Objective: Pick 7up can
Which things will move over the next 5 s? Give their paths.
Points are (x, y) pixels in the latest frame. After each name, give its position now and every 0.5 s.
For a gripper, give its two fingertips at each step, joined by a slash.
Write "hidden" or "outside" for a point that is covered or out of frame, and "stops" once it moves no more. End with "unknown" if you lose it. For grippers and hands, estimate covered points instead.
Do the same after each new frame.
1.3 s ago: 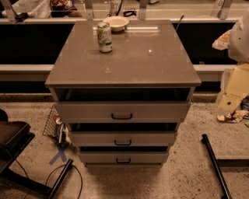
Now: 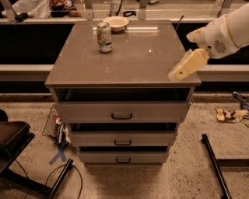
robot gripper: (171, 78)/(188, 37) (153, 68)/(176, 31) (146, 61)/(173, 26) (143, 54)/(173, 22) (131, 41)/(165, 13) (122, 32)/(155, 7) (111, 28)/(143, 5) (103, 29)/(132, 9) (95, 32)/(122, 15) (94, 32)/(114, 19) (94, 32)/(106, 23)

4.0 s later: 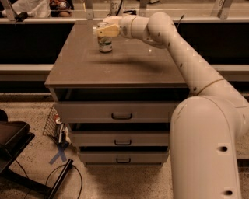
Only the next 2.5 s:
7up can: (105, 37) (104, 37) (104, 37) (103, 37) (102, 36) (108, 22)
robot gripper: (95, 32)/(122, 15) (94, 32)/(114, 19) (94, 32)/(106, 23) (93, 31)/(101, 25) (91, 30)/(99, 24) (96, 17)/(104, 11)

